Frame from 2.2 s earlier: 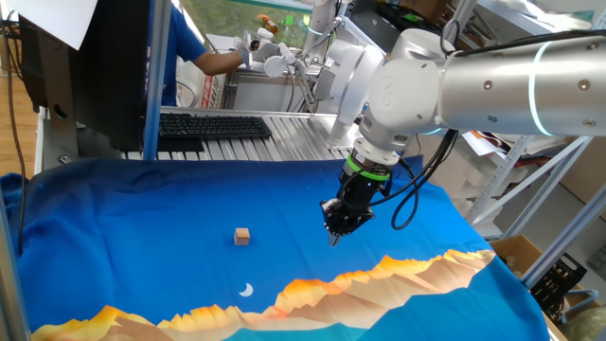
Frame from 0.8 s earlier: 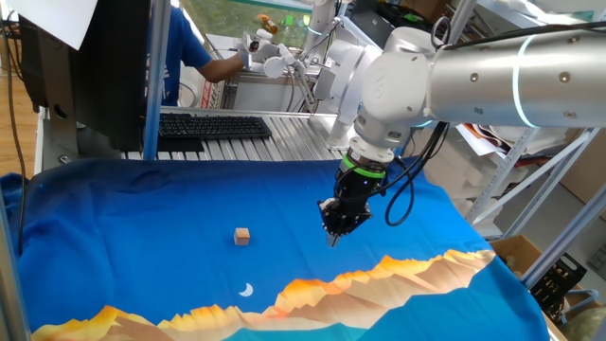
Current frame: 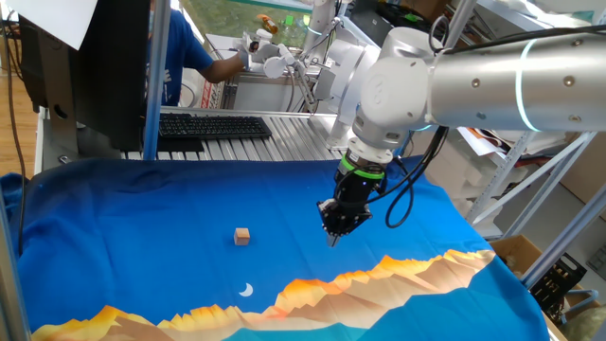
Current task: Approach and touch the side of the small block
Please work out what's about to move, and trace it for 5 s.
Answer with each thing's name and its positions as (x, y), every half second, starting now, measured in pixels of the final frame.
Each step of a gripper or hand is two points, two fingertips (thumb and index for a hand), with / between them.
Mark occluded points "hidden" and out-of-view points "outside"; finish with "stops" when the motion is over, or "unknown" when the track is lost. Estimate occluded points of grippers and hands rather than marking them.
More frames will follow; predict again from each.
black robot gripper: (329, 246)/(332, 246) (329, 246)/(331, 246) (329, 246)/(331, 246) (324, 247)/(339, 246) (328, 246)/(333, 246) (321, 241)/(324, 241) (314, 229)/(317, 229) (295, 213)/(297, 213) (289, 209)/(292, 210) stops
gloved human hand: (249, 52)/(247, 40) (248, 53)/(246, 41) (247, 54)/(245, 42) (247, 54)/(245, 42) (247, 54)/(245, 42) (243, 51)/(241, 39) (237, 45)/(235, 33) (226, 38)/(224, 26) (223, 36)/(221, 24) stops

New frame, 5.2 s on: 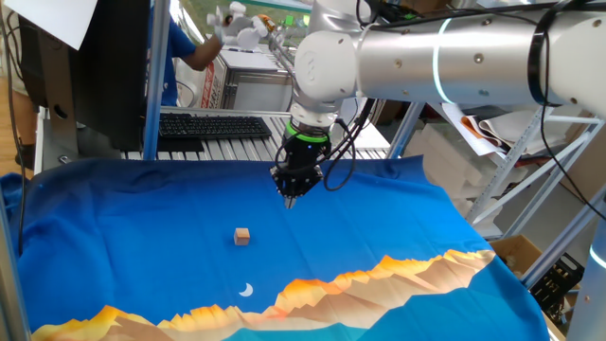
black robot gripper: (287, 208)/(290, 208) (286, 207)/(289, 207) (286, 209)/(289, 209) (281, 211)/(284, 211) (276, 214)/(279, 214) (272, 215)/(275, 215) stops
gloved human hand: (222, 28)/(220, 16) (234, 13)/(231, 3) (235, 13)/(232, 3) (233, 17)/(230, 6) (230, 21)/(228, 9) (228, 23)/(226, 11) (228, 24)/(226, 12) (227, 25)/(226, 13) (228, 26)/(226, 14) (239, 30)/(237, 18) (260, 39)/(259, 27)

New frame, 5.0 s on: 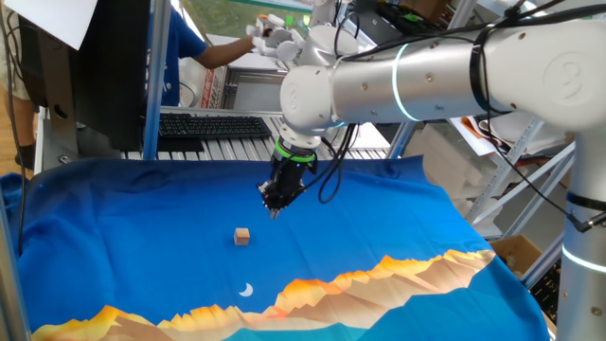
black robot gripper: (272, 219)/(275, 219) (271, 218)/(273, 218) (269, 219)/(272, 219) (263, 220)/(266, 220) (254, 218)/(257, 219) (249, 217)/(252, 218) (249, 218)/(252, 219) (255, 223)/(258, 224) stops
gloved human hand: (260, 39)/(259, 27) (263, 41)/(262, 29) (260, 42)/(259, 30) (258, 44)/(257, 32) (252, 43)/(251, 30) (249, 41)/(248, 29) (251, 42)/(250, 30) (254, 45)/(253, 33) stops

